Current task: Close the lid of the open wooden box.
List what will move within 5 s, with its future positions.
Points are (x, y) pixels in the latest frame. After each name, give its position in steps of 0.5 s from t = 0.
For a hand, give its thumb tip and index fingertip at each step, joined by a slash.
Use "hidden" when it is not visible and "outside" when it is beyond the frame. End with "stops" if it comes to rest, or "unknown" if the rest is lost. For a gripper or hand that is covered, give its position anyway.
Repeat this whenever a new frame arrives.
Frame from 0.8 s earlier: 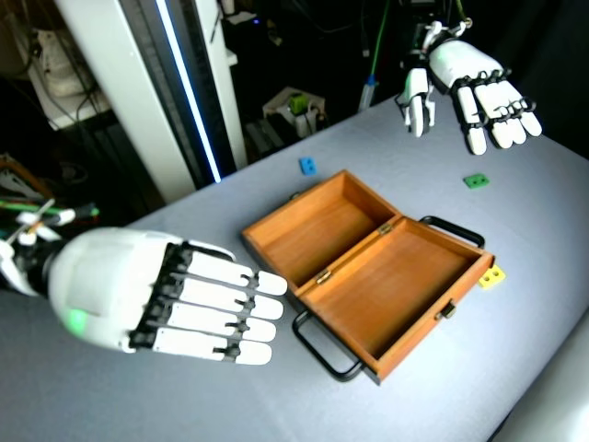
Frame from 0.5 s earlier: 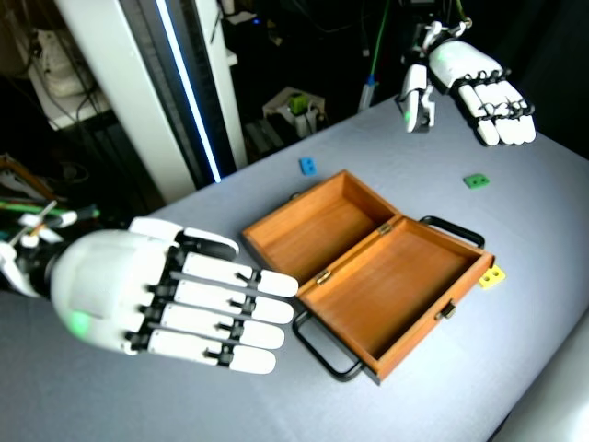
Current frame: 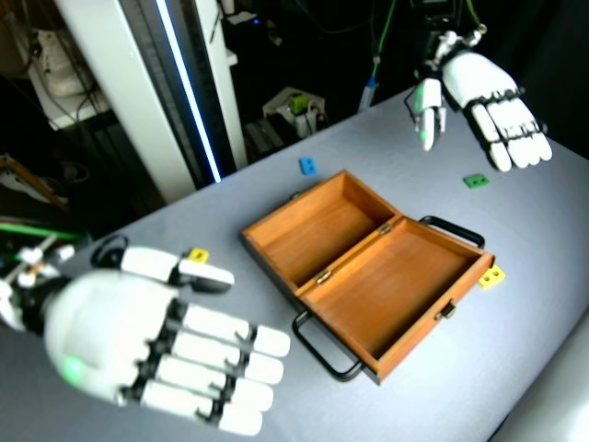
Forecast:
wooden box lid: (394, 289) (394, 289) (394, 289) (394, 289) (394, 289) (390, 277) (386, 261) (381, 245) (364, 220) (345, 195) (331, 192)
left robot hand: (231, 280)/(288, 344) (246, 295)/(301, 359) (262, 310)/(314, 374) (276, 321)/(326, 384) (284, 315)/(332, 377) (288, 303)/(337, 363) (291, 290)/(343, 348) (293, 277)/(348, 333) (278, 250)/(340, 300) (260, 223)/(329, 269) (259, 226)/(318, 259)
right robot hand: (426, 149)/(505, 169) (425, 169)/(498, 197) (423, 189)/(491, 225) (421, 207)/(487, 248) (416, 216)/(490, 254) (412, 208)/(486, 246) (409, 197)/(480, 235) (406, 186)/(474, 224) (401, 164)/(462, 210) (398, 144)/(452, 196) (396, 141)/(447, 194)

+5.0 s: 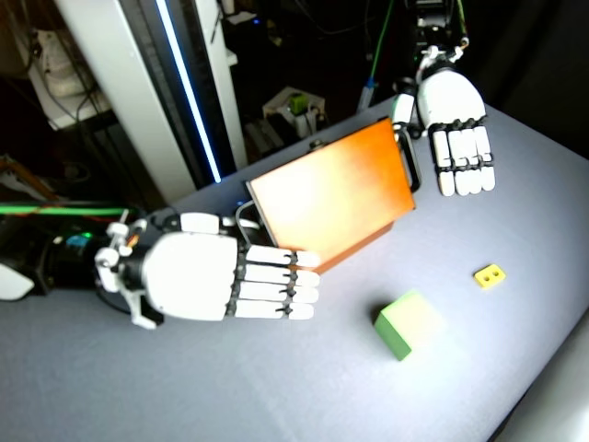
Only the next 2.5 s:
wooden box lid: (331, 192) (329, 192) (327, 192) (325, 194) (323, 198) (324, 208)
left robot hand: (259, 226)/(318, 259) (251, 227)/(314, 275) (246, 225)/(310, 281) (239, 222)/(308, 258) (227, 207)/(305, 224) (223, 200)/(303, 216)
right robot hand: (396, 141)/(447, 194) (389, 143)/(439, 196) (385, 144)/(431, 196) (380, 147)/(424, 196) (374, 150)/(417, 195) (368, 155)/(412, 193)

